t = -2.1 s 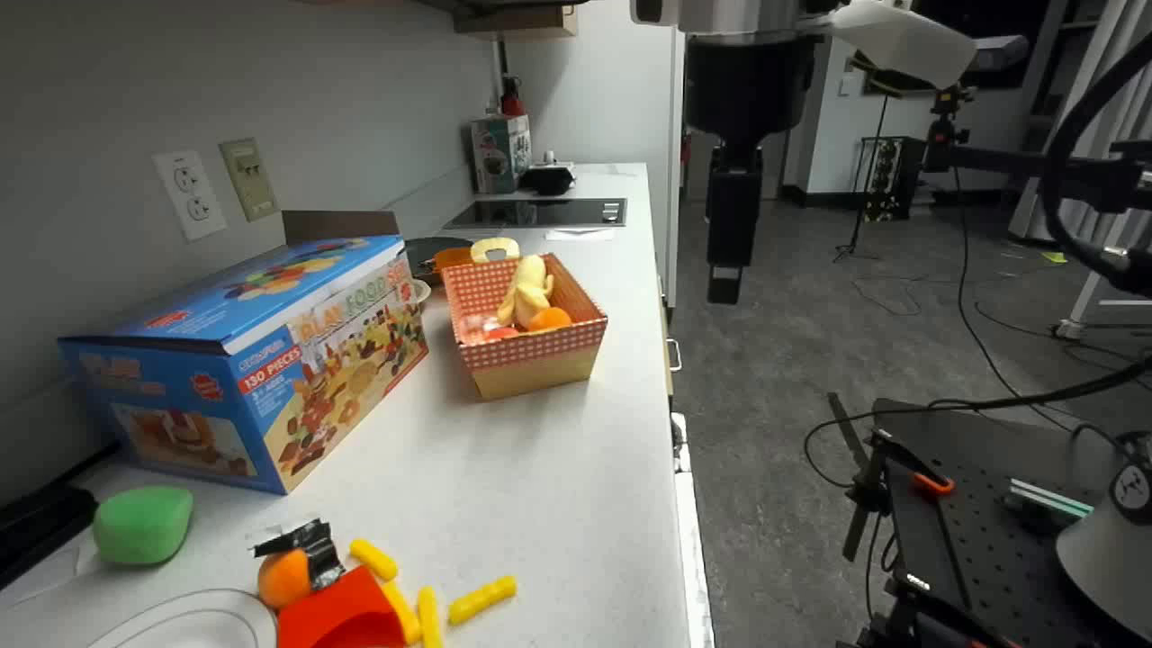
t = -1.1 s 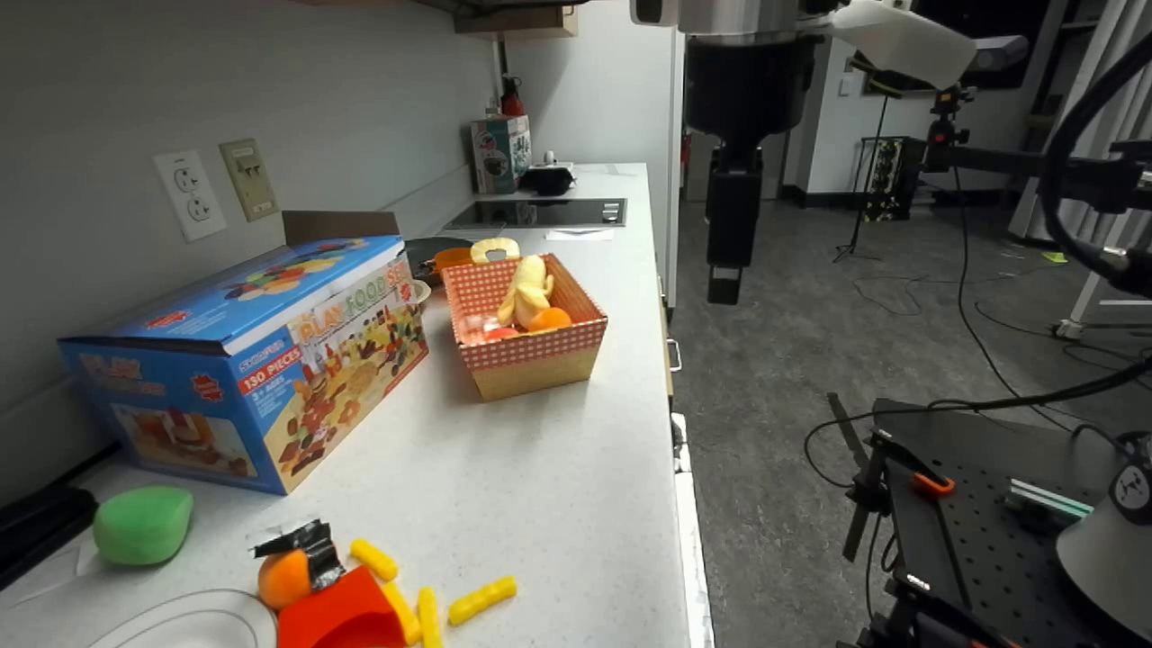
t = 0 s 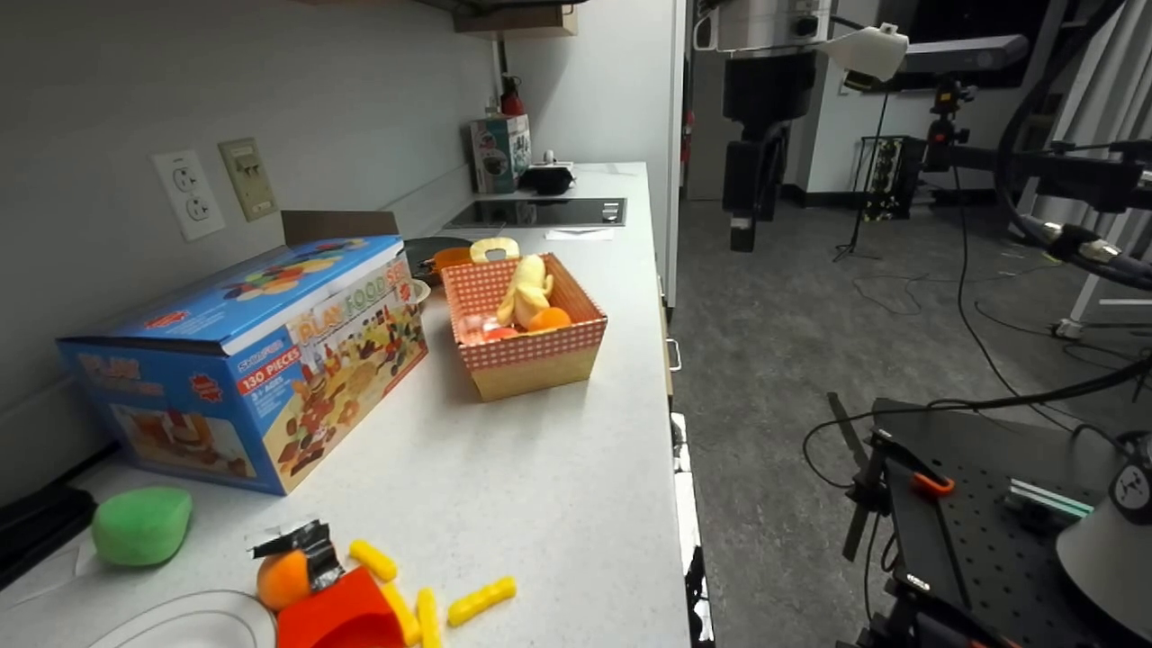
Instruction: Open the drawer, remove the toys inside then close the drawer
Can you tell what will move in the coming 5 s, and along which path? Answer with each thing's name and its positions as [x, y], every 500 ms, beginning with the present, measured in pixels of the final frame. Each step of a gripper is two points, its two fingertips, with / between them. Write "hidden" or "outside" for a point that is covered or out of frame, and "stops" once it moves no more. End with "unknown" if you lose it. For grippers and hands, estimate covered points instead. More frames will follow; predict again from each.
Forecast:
gripper: [762, 219]/[742, 248] [772, 227]/[741, 251] [782, 259]/[737, 272] [778, 268]/[728, 279] [784, 286]/[733, 293] [785, 313]/[735, 314] [784, 312]/[734, 313] [774, 325]/[725, 324] [744, 330]/[700, 324] [742, 334]/[698, 328] [728, 345]/[684, 338]

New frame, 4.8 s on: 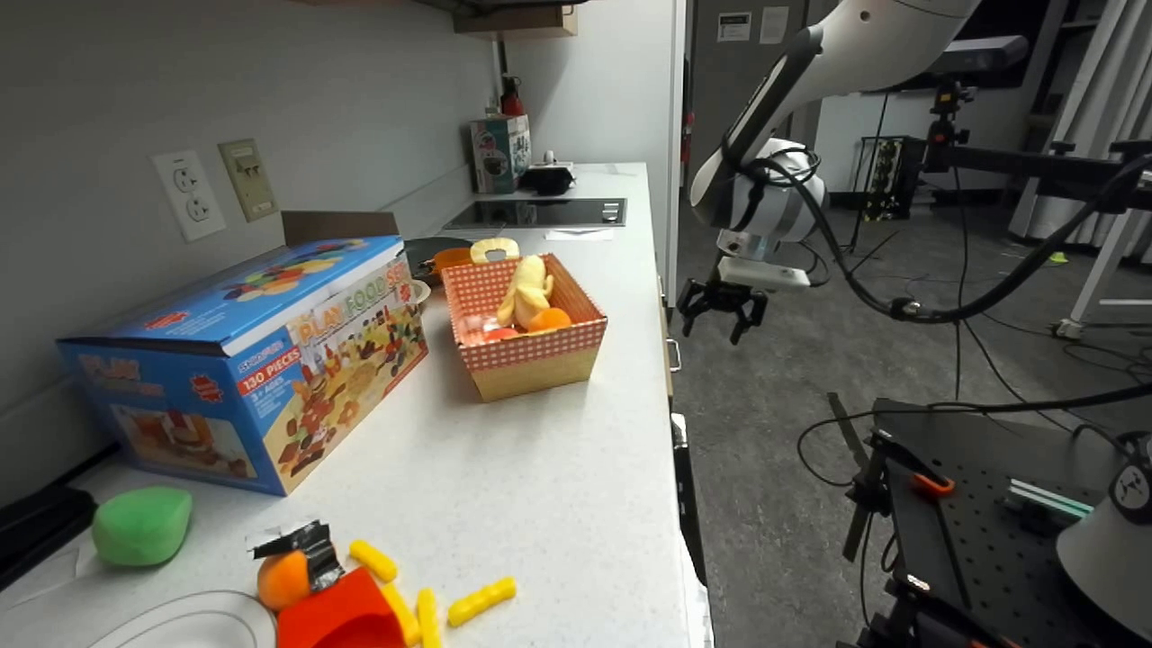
white drawer with wooden front: [664, 351] [664, 351] [664, 351] [664, 351] [670, 353] [683, 357] [700, 364] [717, 370] stops
gripper: [732, 340]/[688, 334] [729, 355]/[686, 348] [721, 353]/[680, 345] [716, 358]/[674, 350] [720, 368]/[678, 360] [745, 377]/[701, 366] [790, 380]/[746, 366] [812, 377]/[769, 358] [822, 366]/[781, 342] [832, 353]/[791, 336] [768, 306]/[732, 305]

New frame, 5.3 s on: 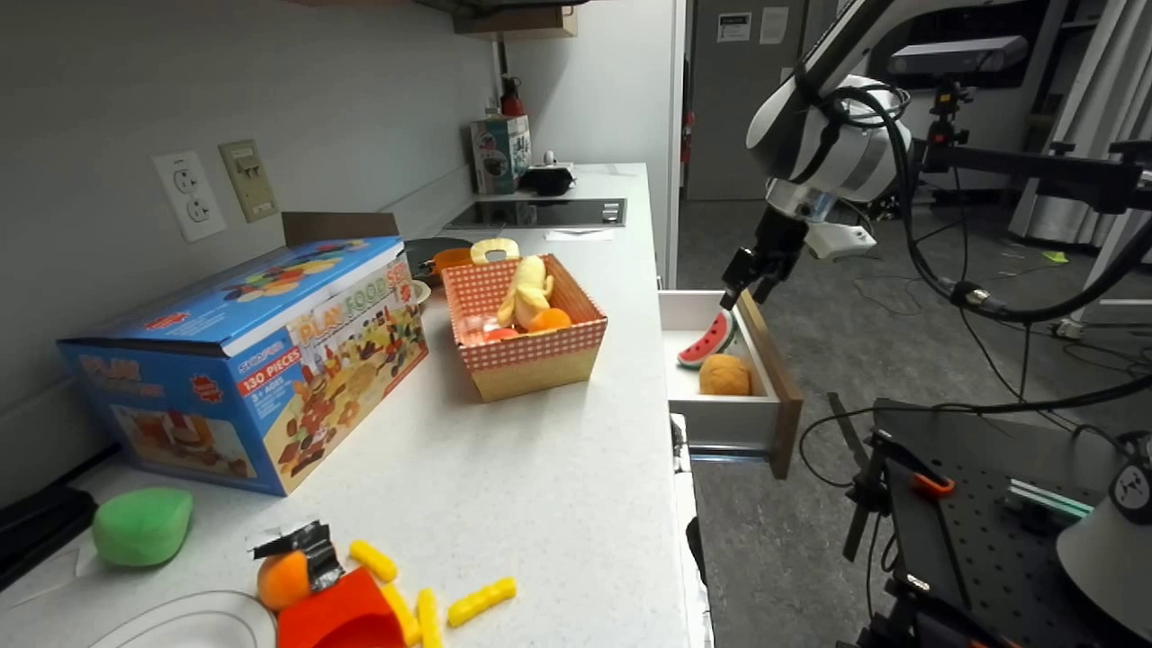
plush watermelon slice: [709, 340] [709, 340] [709, 340] [711, 341] [717, 344] [718, 344] [718, 344] [718, 344] [717, 343] [721, 338] [733, 320]
plush pineapple: [725, 382] [725, 382] [725, 382] [730, 382] [747, 382] stops
gripper: [756, 300]/[727, 307] [742, 289]/[714, 303] [727, 309]/[700, 326] [734, 321]/[706, 339] [744, 308]/[715, 329] [742, 315]/[712, 335] [740, 327]/[709, 345] [737, 328]/[707, 345] [731, 335]/[709, 347] [717, 336]/[712, 339] [738, 321]/[735, 322]

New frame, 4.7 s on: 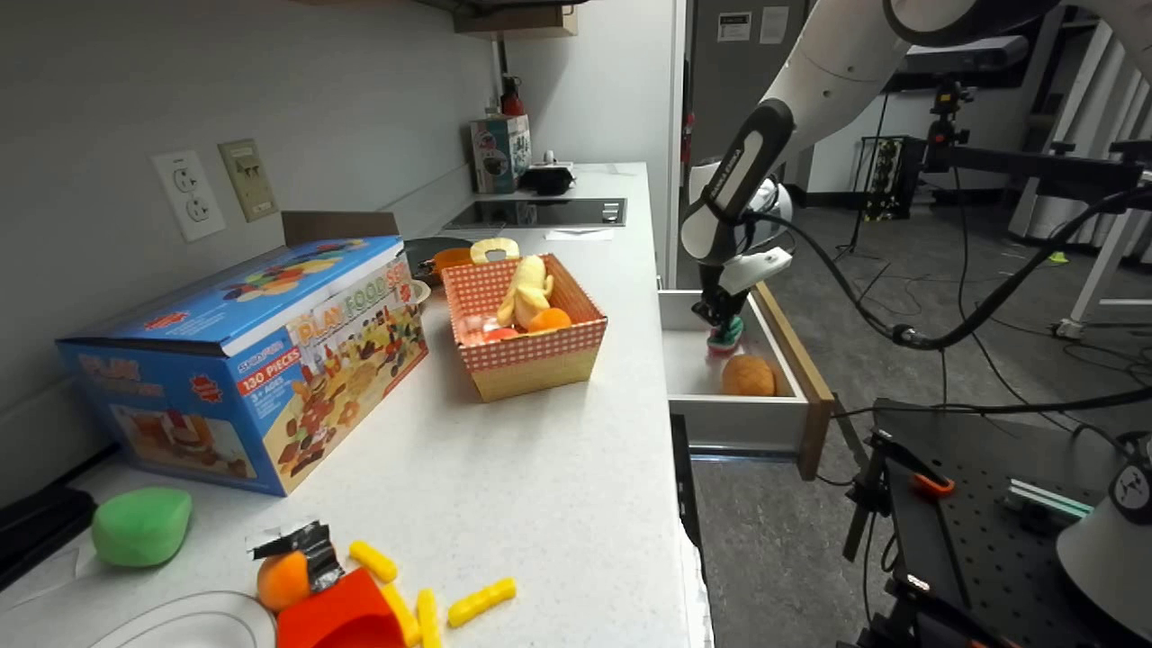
plush watermelon slice: [725, 335] [730, 305] [702, 267] [687, 246] [645, 235] [590, 232] [517, 243] [502, 262] [496, 294] [491, 315] [491, 315]
gripper: [724, 332]/[721, 334] [736, 304]/[734, 306] [705, 263]/[703, 265] [695, 248]/[693, 251] [684, 242]/[683, 245] [587, 230]/[586, 233] [527, 246]/[526, 250] [516, 241]/[514, 258] [532, 191]/[527, 232] [569, 181]/[560, 221] [612, 209]/[601, 244]

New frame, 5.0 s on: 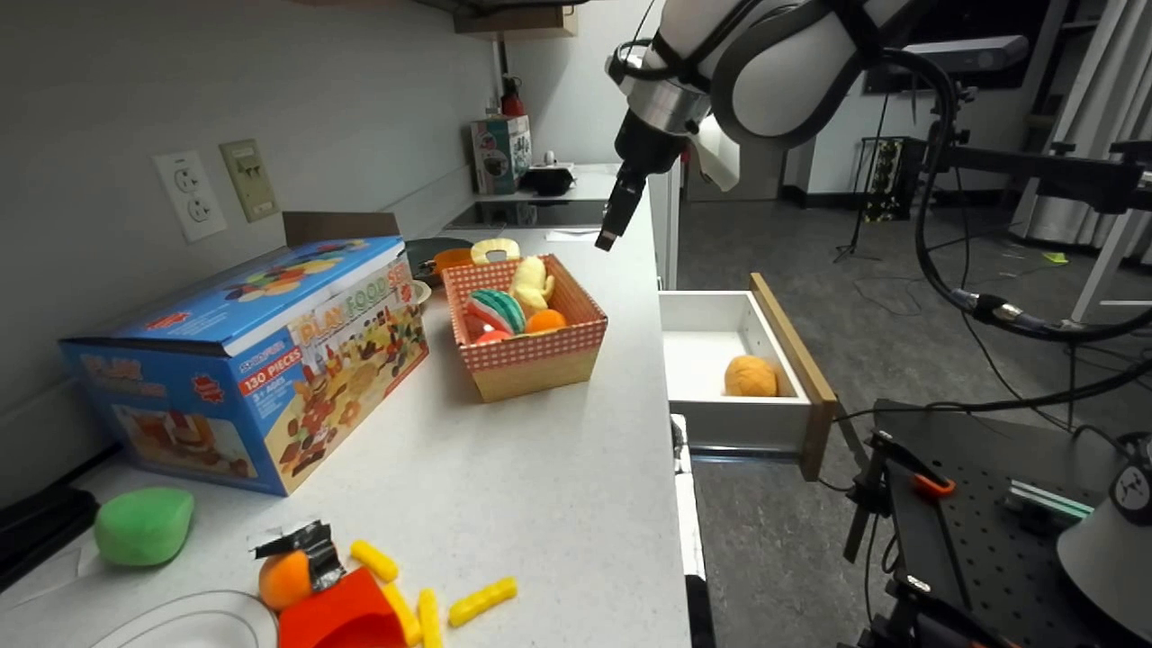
plush pineapple: [751, 382] [751, 382] [751, 382] [751, 382] [751, 382] [751, 382] [751, 382] [751, 382] [755, 382] [757, 365] [724, 328]
gripper: [612, 209]/[601, 244] [617, 212]/[607, 247] [705, 246]/[692, 278] [758, 309]/[741, 336] [739, 328]/[719, 353] [731, 331]/[710, 356] [737, 337]/[716, 362] [745, 355]/[723, 381] [749, 371]/[737, 384] [749, 360]/[744, 366] [719, 296]/[714, 301]

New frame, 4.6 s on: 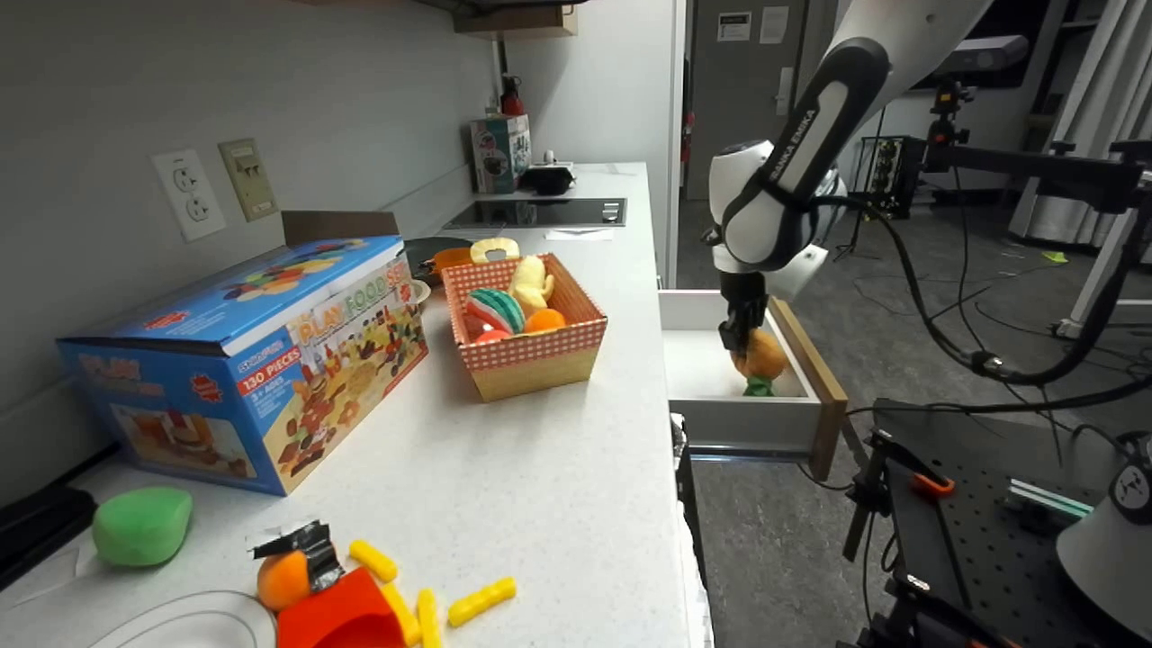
plush pineapple: [758, 362] [716, 319] [674, 277] [636, 238] [634, 239] [602, 220] [547, 211] [529, 239] [524, 273] [524, 293] [524, 293]
gripper: [747, 350]/[742, 355] [709, 282]/[705, 287] [650, 221]/[646, 227] [620, 210]/[618, 218] [622, 213]/[620, 221] [585, 186]/[582, 194] [530, 179]/[527, 187] [515, 207]/[511, 215] [509, 196]/[495, 224] [569, 129]/[558, 171] [652, 206]/[644, 246]

